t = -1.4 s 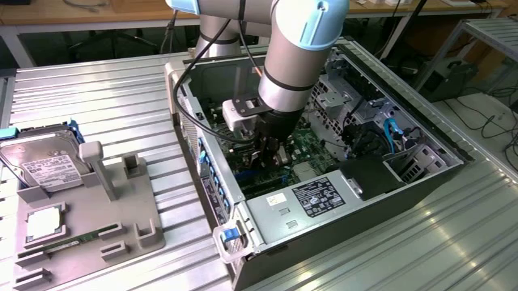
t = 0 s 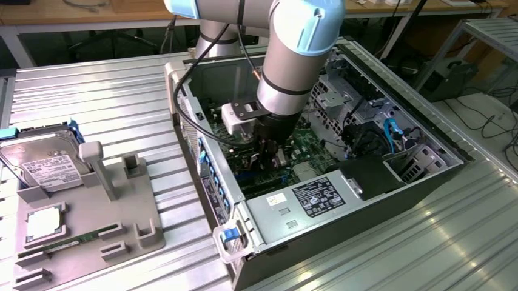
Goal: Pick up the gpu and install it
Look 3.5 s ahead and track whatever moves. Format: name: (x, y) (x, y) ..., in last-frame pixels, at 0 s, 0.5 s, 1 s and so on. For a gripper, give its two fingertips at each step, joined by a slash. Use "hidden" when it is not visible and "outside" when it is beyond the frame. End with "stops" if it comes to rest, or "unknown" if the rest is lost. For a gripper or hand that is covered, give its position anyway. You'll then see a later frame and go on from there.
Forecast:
gripper: (257, 163)/(261, 170) (257, 164)/(260, 171) (257, 164)/(260, 171) (256, 166)/(260, 173) (256, 166)/(260, 173) (257, 155)/(263, 166) (260, 144)/(266, 154) (261, 141)/(266, 150)

